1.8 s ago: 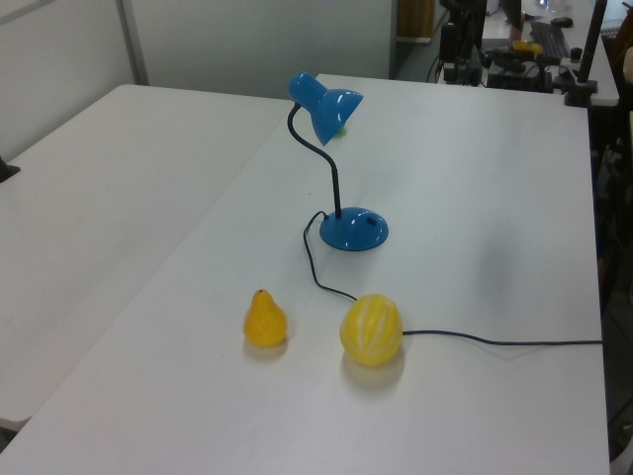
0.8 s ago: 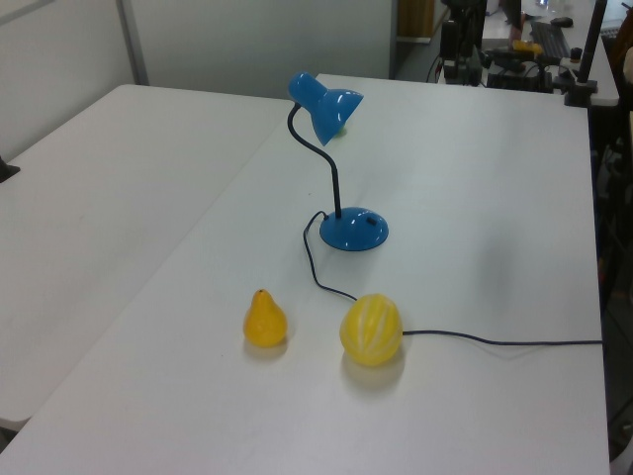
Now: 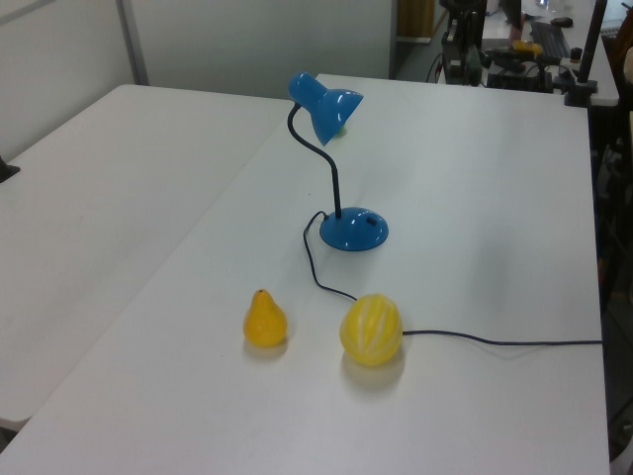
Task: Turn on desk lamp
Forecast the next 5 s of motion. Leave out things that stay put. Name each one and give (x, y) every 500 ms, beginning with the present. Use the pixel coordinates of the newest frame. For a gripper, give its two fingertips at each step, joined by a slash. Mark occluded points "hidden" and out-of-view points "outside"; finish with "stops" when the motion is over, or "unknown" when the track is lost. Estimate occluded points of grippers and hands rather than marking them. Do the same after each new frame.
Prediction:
gripper: (457, 76)/(457, 77) (457, 78)/(457, 78) (451, 88)/(451, 88) (429, 116)/(429, 116) (425, 163)/(425, 163) (419, 190)/(419, 190) (393, 212)/(393, 212) (374, 216)/(373, 216) (366, 214)/(366, 214) stops

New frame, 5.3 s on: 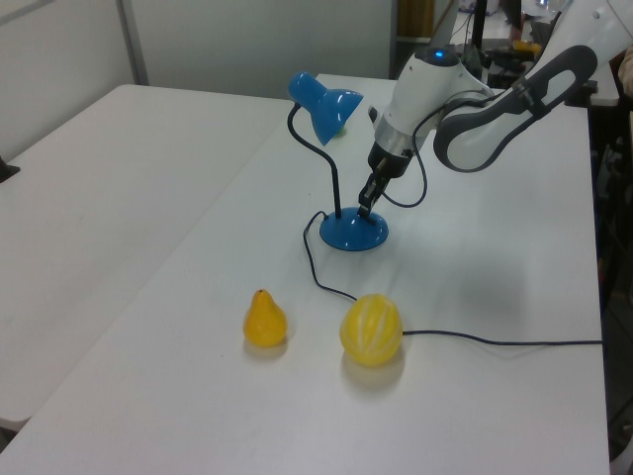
gripper: (363, 215)/(363, 215) (370, 216)/(370, 216) (372, 216)/(372, 217) (370, 218)/(370, 218) (369, 217)/(369, 218) (383, 210)/(383, 210) (419, 182)/(419, 182) (432, 129)/(432, 130) (438, 94)/(437, 95) (452, 76)/(440, 89) (457, 64)/(441, 83)

